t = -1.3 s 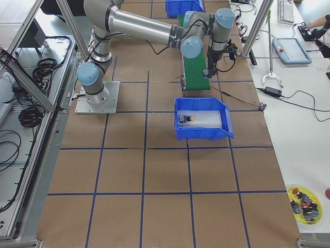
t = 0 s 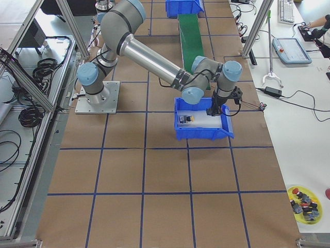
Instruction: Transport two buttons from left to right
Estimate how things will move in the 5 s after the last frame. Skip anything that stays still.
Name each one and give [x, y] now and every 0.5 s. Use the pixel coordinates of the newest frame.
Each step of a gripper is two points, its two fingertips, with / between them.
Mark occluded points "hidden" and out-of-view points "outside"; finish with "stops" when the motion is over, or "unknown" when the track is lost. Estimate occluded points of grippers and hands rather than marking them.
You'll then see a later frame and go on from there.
red-capped push button: [212, 112] [210, 115] [207, 118] stops
robot's right gripper: [212, 111]/[213, 117] [207, 115]/[208, 121] [206, 116]/[206, 123] [208, 111]/[209, 125] [215, 99]/[217, 113] [218, 67]/[222, 80] [203, 41]/[206, 53] [191, 29]/[193, 40] [175, 29]/[177, 40] [172, 29]/[174, 39] [173, 27]/[175, 37]

